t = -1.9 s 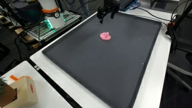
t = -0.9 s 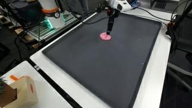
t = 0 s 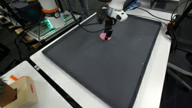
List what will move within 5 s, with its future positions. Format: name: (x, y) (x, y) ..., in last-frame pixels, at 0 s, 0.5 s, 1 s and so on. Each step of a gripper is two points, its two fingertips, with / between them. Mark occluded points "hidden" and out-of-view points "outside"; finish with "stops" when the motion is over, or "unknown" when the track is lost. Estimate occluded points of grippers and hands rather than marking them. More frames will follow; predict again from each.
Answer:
gripper: (106, 39)/(105, 33) (106, 38)/(106, 36) (107, 37)/(106, 36) (107, 37)/(106, 36) (106, 38)/(105, 34) (103, 37)/(105, 29) (99, 36)/(105, 27) (94, 37)/(104, 30) (91, 39)/(103, 35) (92, 37)/(104, 37) (93, 35)/(104, 36)

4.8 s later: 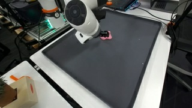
gripper: (93, 36)/(104, 36) (94, 36)/(105, 37) (97, 37)/(108, 37) (100, 38)/(111, 36) (103, 39)/(113, 35) (109, 39)/(114, 33) (113, 37)/(114, 30) (115, 35)/(112, 29) (115, 35)/(109, 29) (113, 34)/(106, 29) (112, 34)/(104, 29)

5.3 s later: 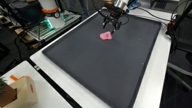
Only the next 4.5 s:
gripper: (112, 33)/(104, 29) (113, 33)/(105, 28) (114, 33)/(107, 29) (114, 35)/(110, 29) (112, 39)/(112, 32) (108, 38)/(113, 32) (109, 35)/(117, 30) (109, 28)/(118, 23) (107, 19)/(117, 14) (107, 19)/(117, 14)

